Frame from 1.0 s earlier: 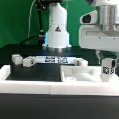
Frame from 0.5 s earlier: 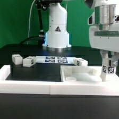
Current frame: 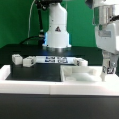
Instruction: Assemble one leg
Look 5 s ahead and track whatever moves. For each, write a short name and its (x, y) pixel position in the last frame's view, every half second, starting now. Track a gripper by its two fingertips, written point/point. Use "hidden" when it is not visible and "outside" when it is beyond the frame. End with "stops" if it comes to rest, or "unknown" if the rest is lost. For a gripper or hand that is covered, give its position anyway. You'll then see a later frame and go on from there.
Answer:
gripper: (108, 64)/(112, 66) (102, 64)/(118, 67) (99, 66)/outside (98, 66)/outside (96, 67)/(117, 66) (102, 66)/(111, 66) (102, 66)/(112, 67) (106, 67)/(114, 68) (107, 66)/(112, 69) (105, 65)/(118, 69) (101, 65)/outside

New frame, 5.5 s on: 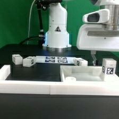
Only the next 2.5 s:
white table leg with tags: (109, 72) (109, 72) (107, 71) (101, 71) stops
white square tabletop: (87, 77) (87, 77) (86, 76) (82, 74) (82, 75) (82, 75)
gripper: (99, 65)/outside (100, 65)/(118, 66) (104, 65)/(114, 66) (96, 65)/(105, 66) (91, 64)/(106, 67) (89, 63)/(108, 68)

